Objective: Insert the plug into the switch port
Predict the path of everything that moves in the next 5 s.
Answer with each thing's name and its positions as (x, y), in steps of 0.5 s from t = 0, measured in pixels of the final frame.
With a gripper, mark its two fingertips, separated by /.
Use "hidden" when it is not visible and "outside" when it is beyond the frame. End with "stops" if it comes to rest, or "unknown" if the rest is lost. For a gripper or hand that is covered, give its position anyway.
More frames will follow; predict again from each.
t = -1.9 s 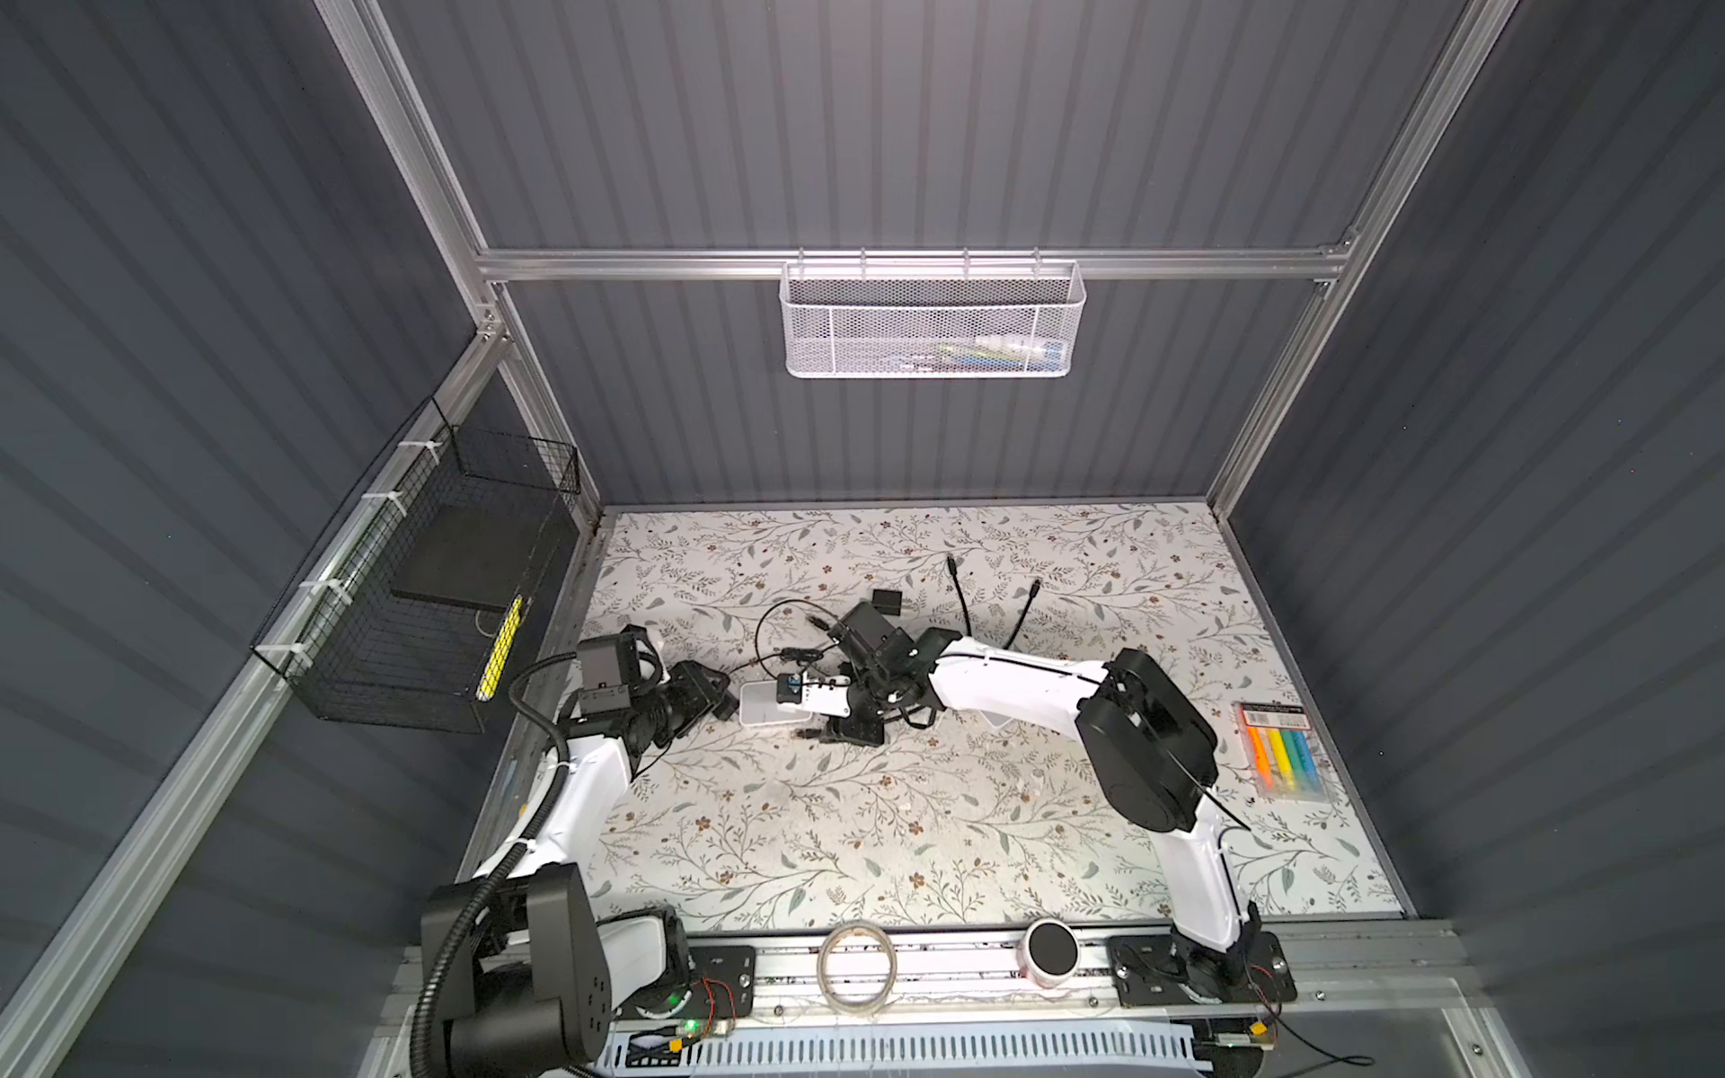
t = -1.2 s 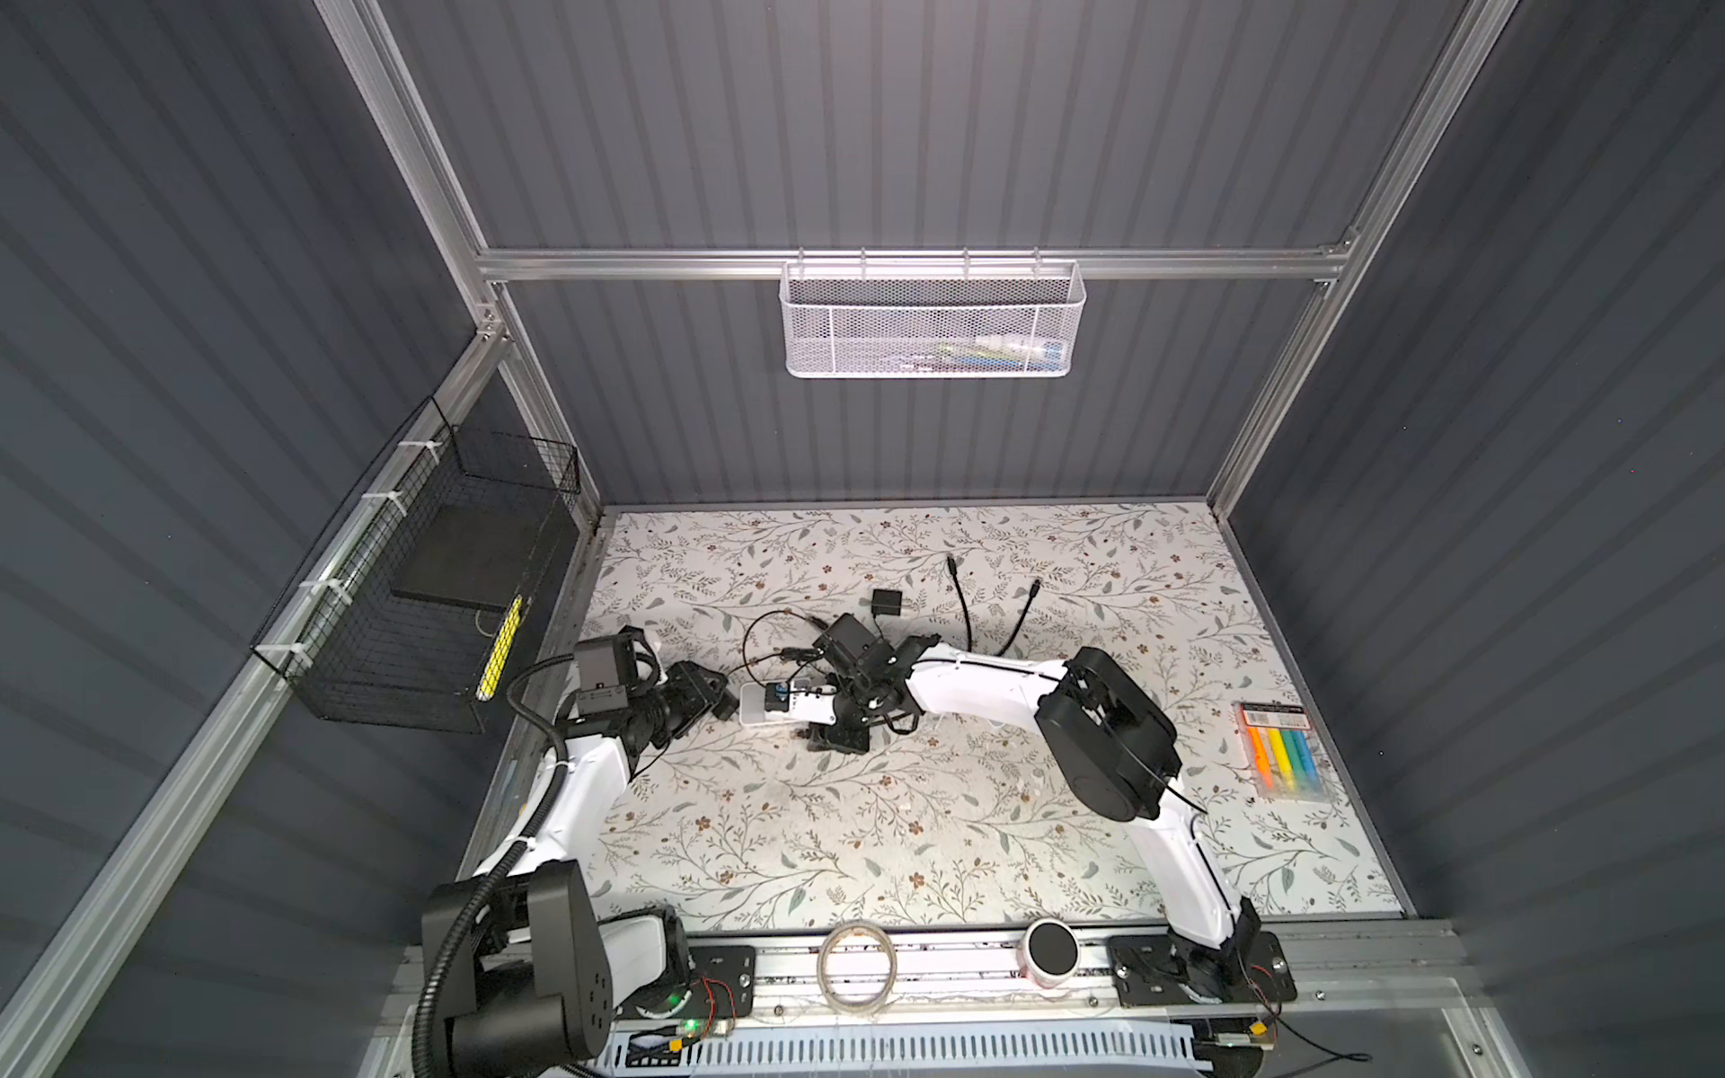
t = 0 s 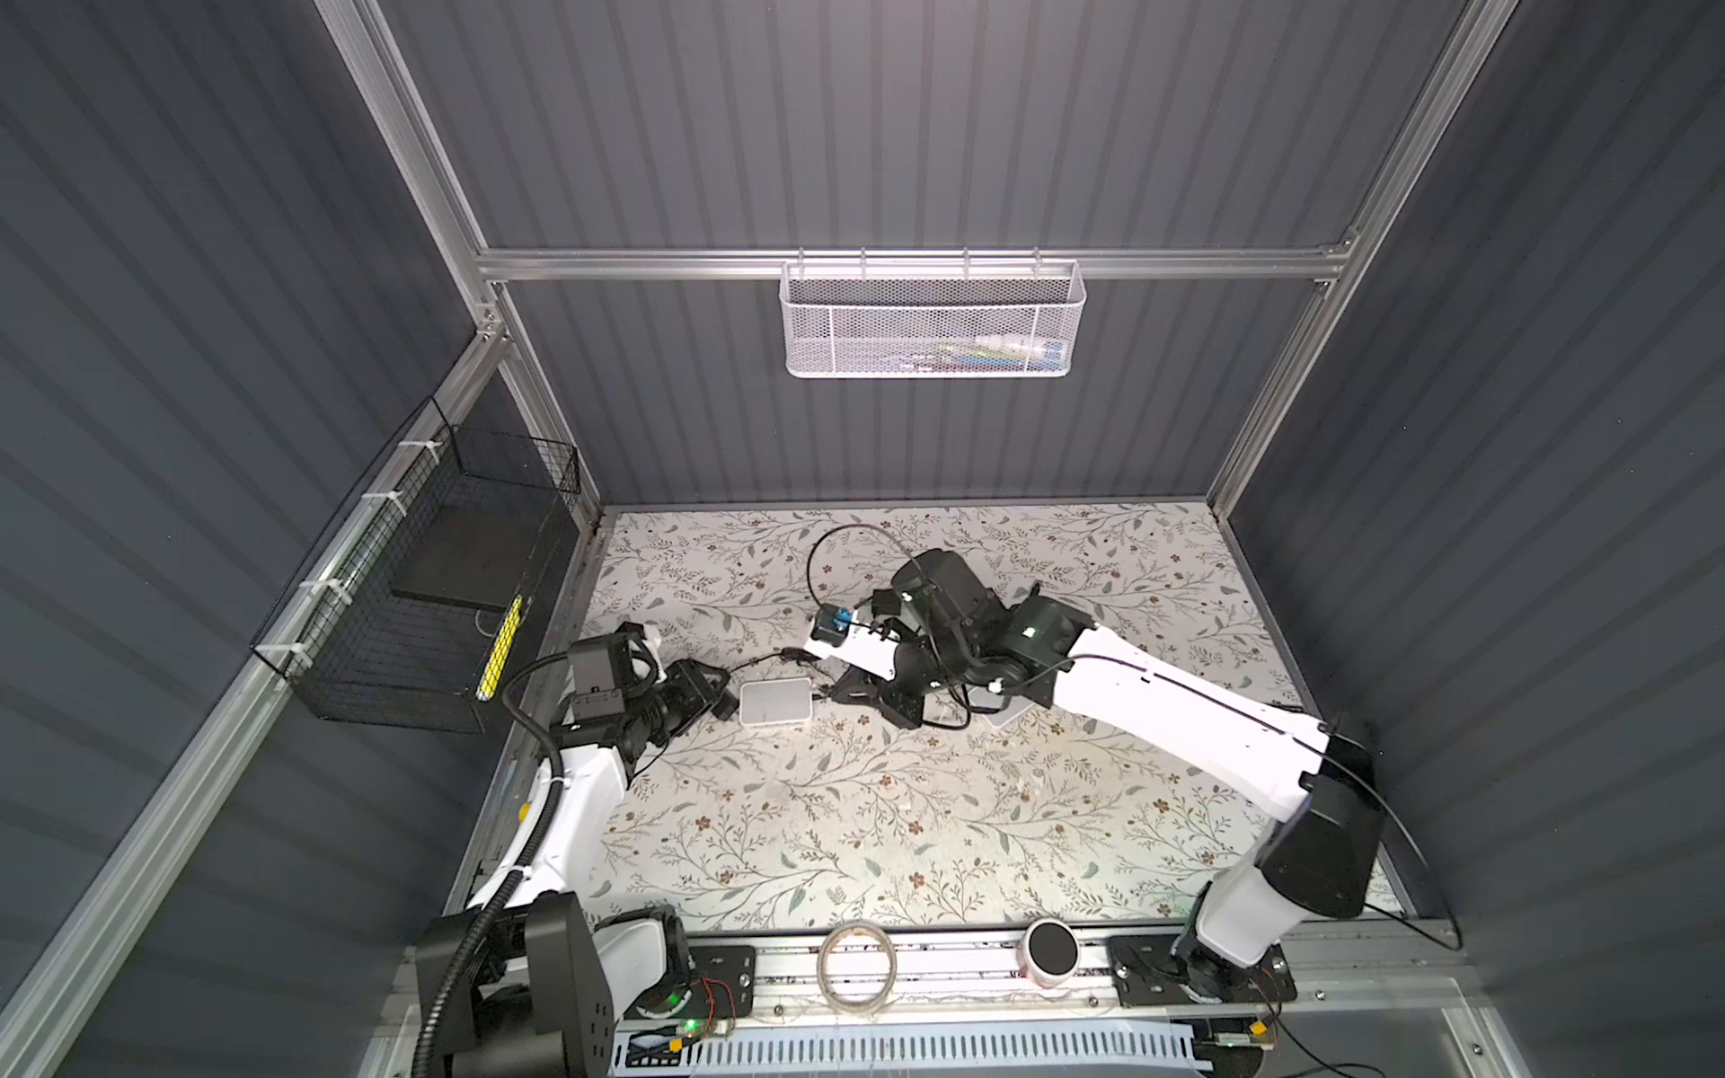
black network cable with plugs: (965, 668) hidden (1059, 593) (1086, 641) (1070, 695) (1000, 752) stops
black network cable with plugs: (981, 701) (1005, 692) (1019, 676) stops
robot's left gripper: (709, 690)/(725, 675) (721, 684)/(737, 670) (761, 677)/(779, 666) (763, 678)/(780, 667) (778, 673)/(794, 663) (827, 673)/(839, 670) (834, 671)/(845, 669) (843, 672)/(852, 671) stops
robot's right gripper: (837, 699)/(838, 693) (920, 585)/(923, 579) (977, 490)/(981, 483) (978, 552)/(981, 548) (937, 627)/(939, 623) (879, 692)/(881, 689) (874, 694)/(876, 691) stops

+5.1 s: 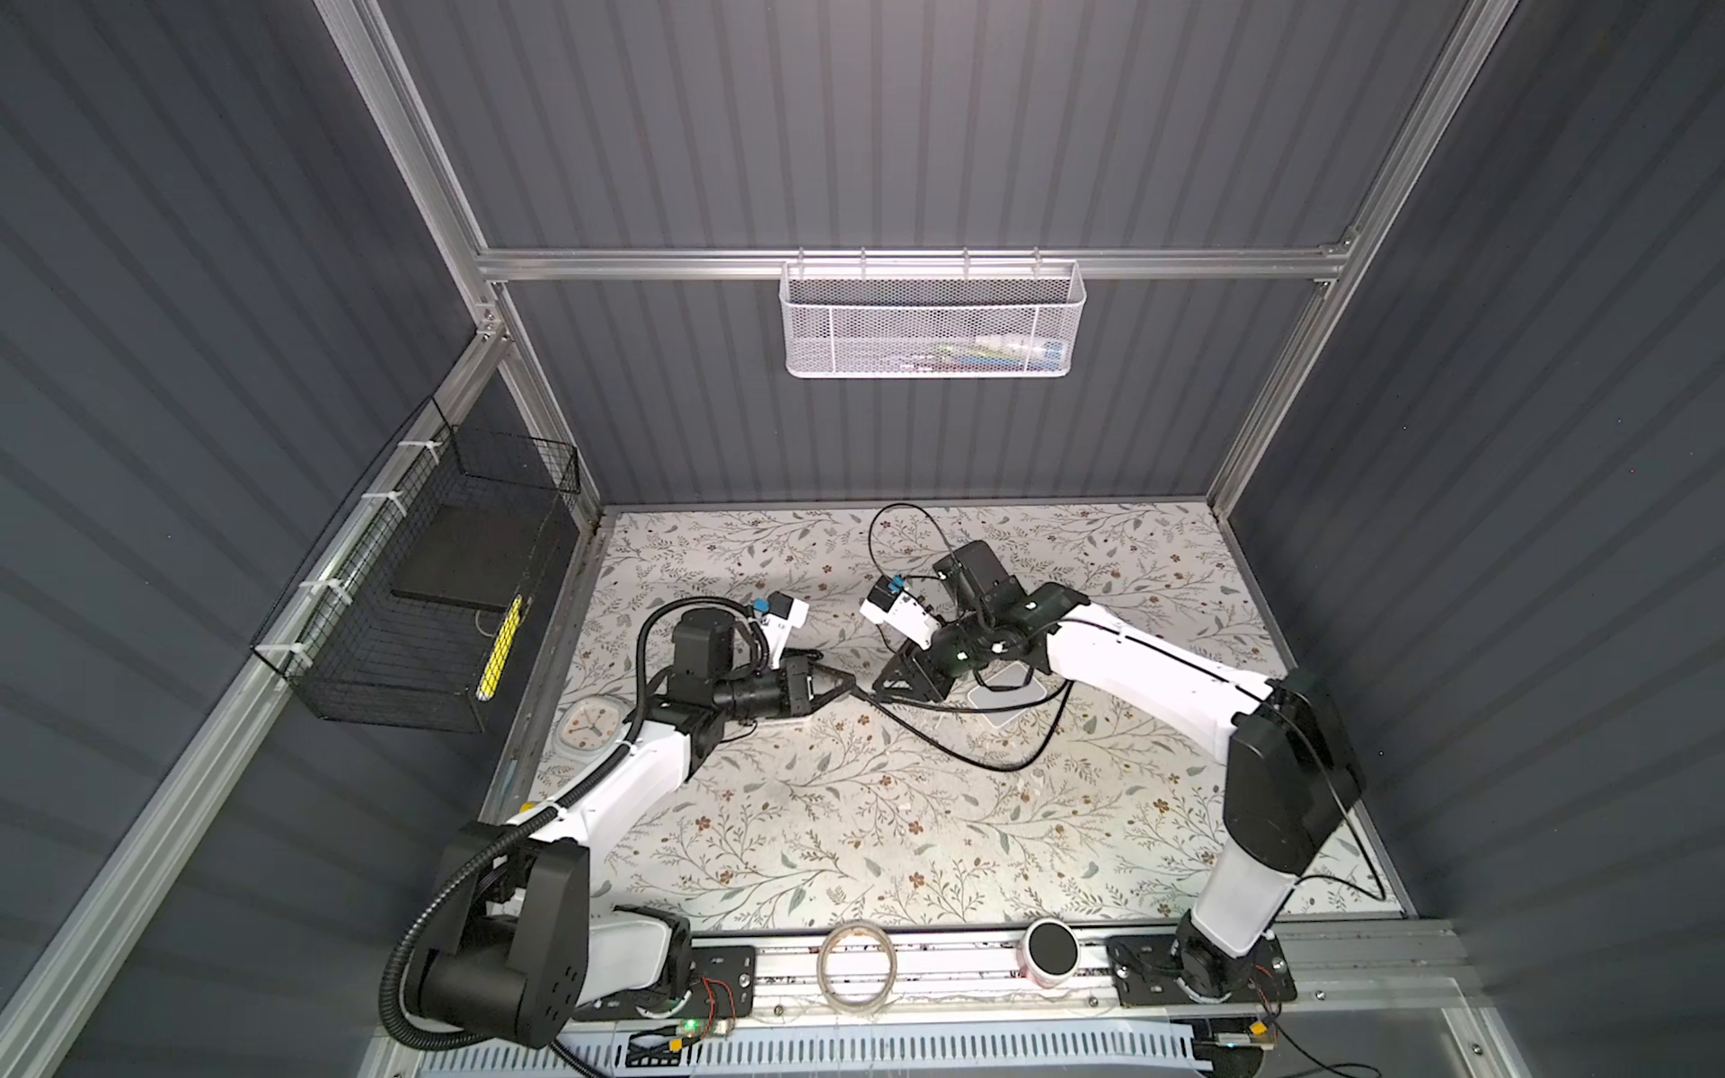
black network cable with plugs: (992, 749) (989, 752) (989, 752) (989, 752) (995, 758) (994, 774) (975, 788) stops
robot's left gripper: (852, 682)/(854, 681) (852, 682)/(853, 681) (852, 684)/(853, 683) (852, 683)/(853, 682) (775, 652)/(790, 641) (746, 660)/(763, 649) (764, 673)/(782, 665) (759, 678)/(778, 671) (761, 688)/(779, 681) stops
robot's right gripper: (875, 691)/(884, 678) (866, 718)/(877, 694) (862, 708)/(873, 687) (853, 698)/(856, 692) (854, 712)/(857, 707) (839, 764)/(842, 759) (811, 755)/(815, 750) (808, 761)/(812, 756) (817, 748)/(822, 744) stops

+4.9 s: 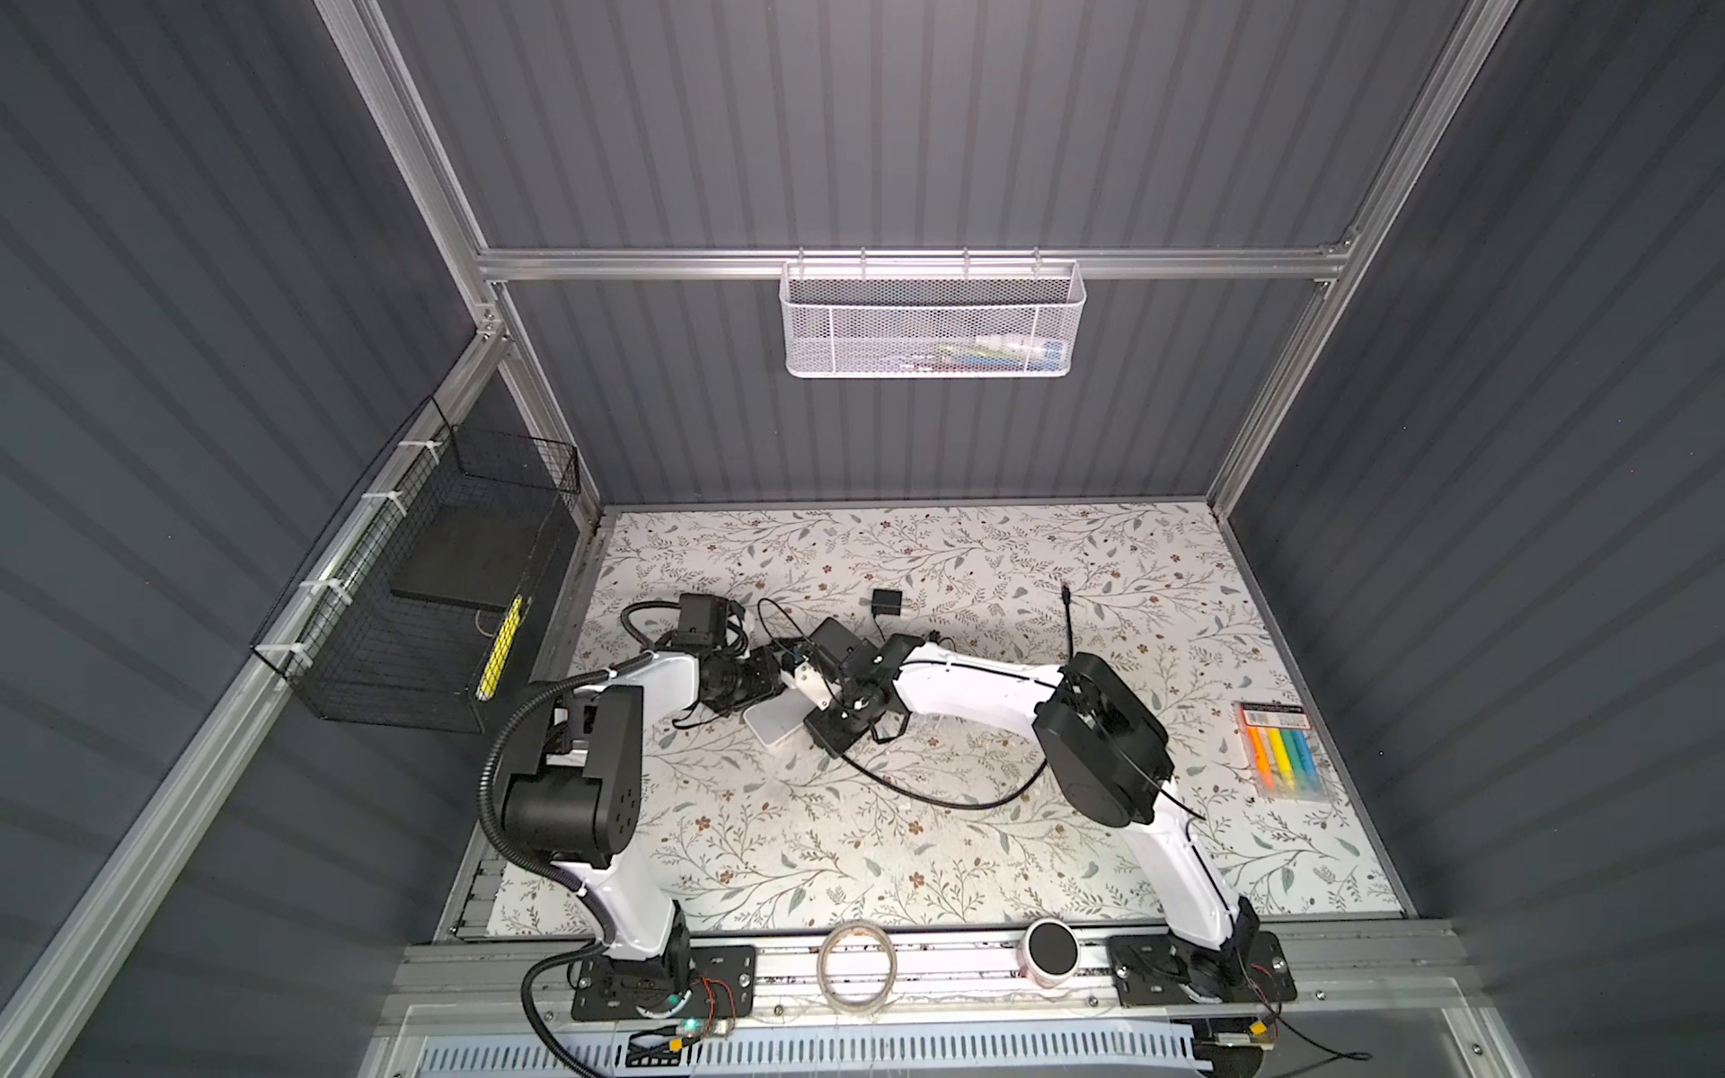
robot's left gripper: (774, 688)/(790, 681) (779, 686)/(795, 680) (783, 685)/(797, 679) (785, 682)/(800, 677) (790, 683)/(804, 678) (793, 682)/(806, 678) (796, 681)/(809, 676) (802, 683)/(815, 678) (803, 685)/(815, 680) (807, 682)/(818, 679) (816, 677)/(827, 674)

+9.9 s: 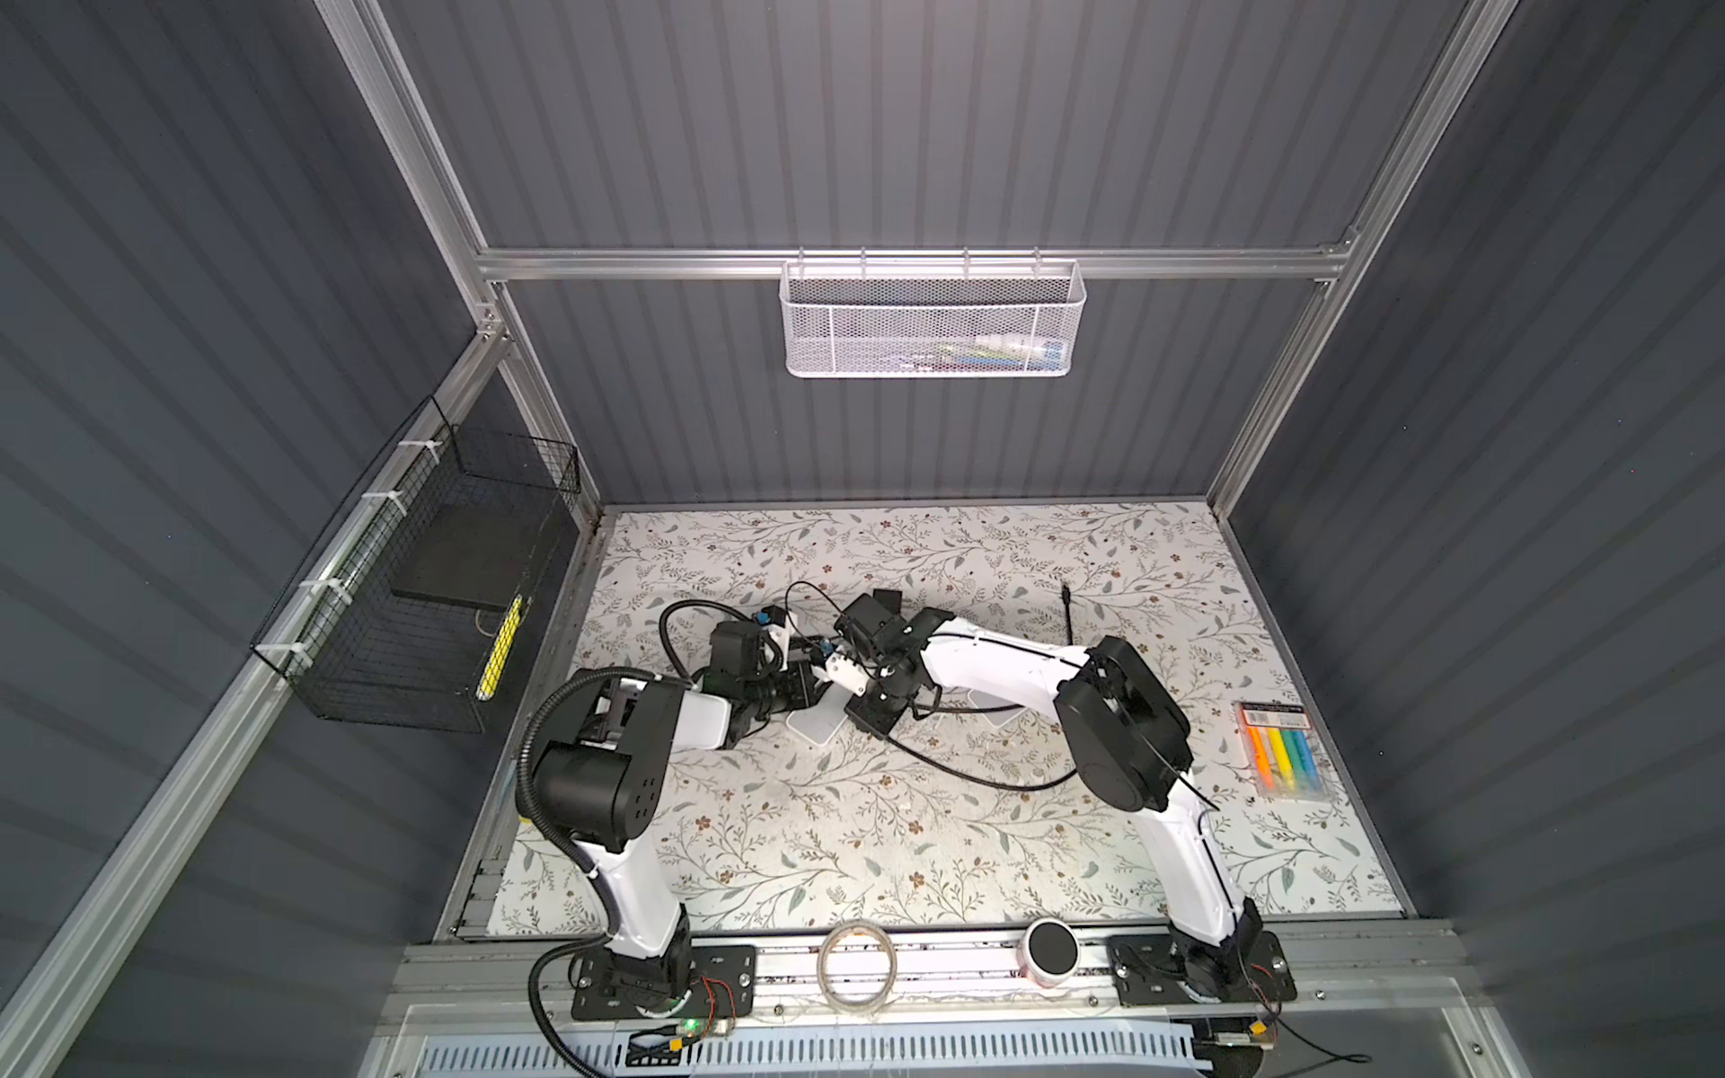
small white network switch: (822, 711) (822, 711) (824, 710) (827, 709) (836, 711) (836, 711) hidden hidden hidden (817, 759) (801, 763)
black network cable with plugs: (1003, 773) (1003, 773) (1003, 772) (1005, 770) (1011, 768) (1011, 768) (1011, 768) (1000, 755) (985, 737) (964, 711) (906, 668)
robot's left gripper: (826, 685)/(837, 682) (828, 683)/(837, 681) (828, 683)/(837, 681) (825, 684)/(837, 682) (759, 698)/(784, 687) (875, 641)/(903, 654) (951, 751)/(969, 783) (969, 746)/(975, 764) (969, 763)/(969, 763) (982, 737)/(982, 738) (925, 672)/(925, 673)
robot's right gripper: (858, 728)/(861, 723) (858, 725)/(862, 720) (856, 722)/(860, 718) (861, 722)/(865, 717) (882, 720)/(896, 705) (1036, 672)/(1064, 672) (1082, 658)/(1110, 662) stops

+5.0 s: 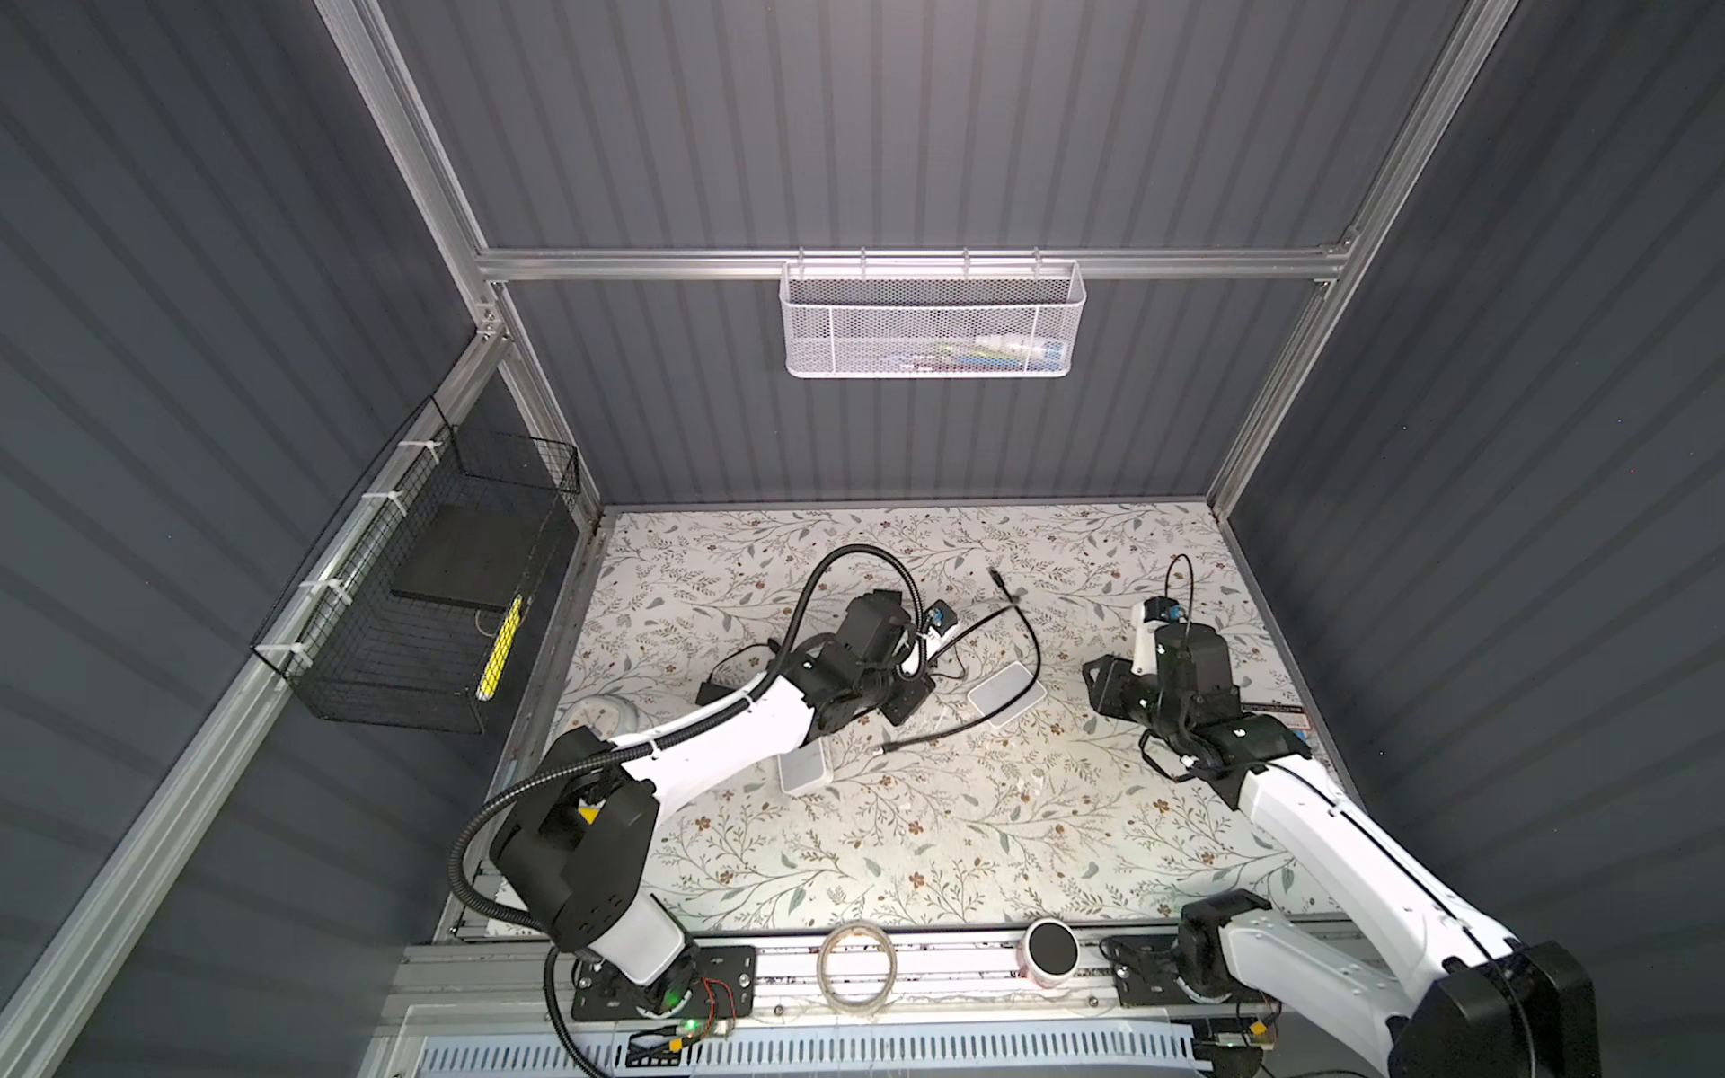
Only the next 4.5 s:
small white network switch: (801, 763) (783, 763) (773, 761) stops
black network cable with plugs: (906, 668) (836, 634) (797, 617) (757, 611) (736, 614) stops
robot's left gripper: (925, 673)/(925, 673) (881, 642)/(882, 643) (830, 628)/(830, 628) (775, 633)/(778, 633) (743, 630)/(772, 624) (737, 572)/(792, 563) (727, 631)/(792, 624) (718, 642)/(783, 630) stops
robot's right gripper: (1085, 669)/(1109, 675) (1081, 671)/(1106, 676) (1067, 677)/(1092, 681) (1061, 680)/(1086, 684) (1050, 673)/(1077, 676) (993, 660)/(1022, 648) (921, 639)/(947, 617) (883, 656)/(903, 633) stops

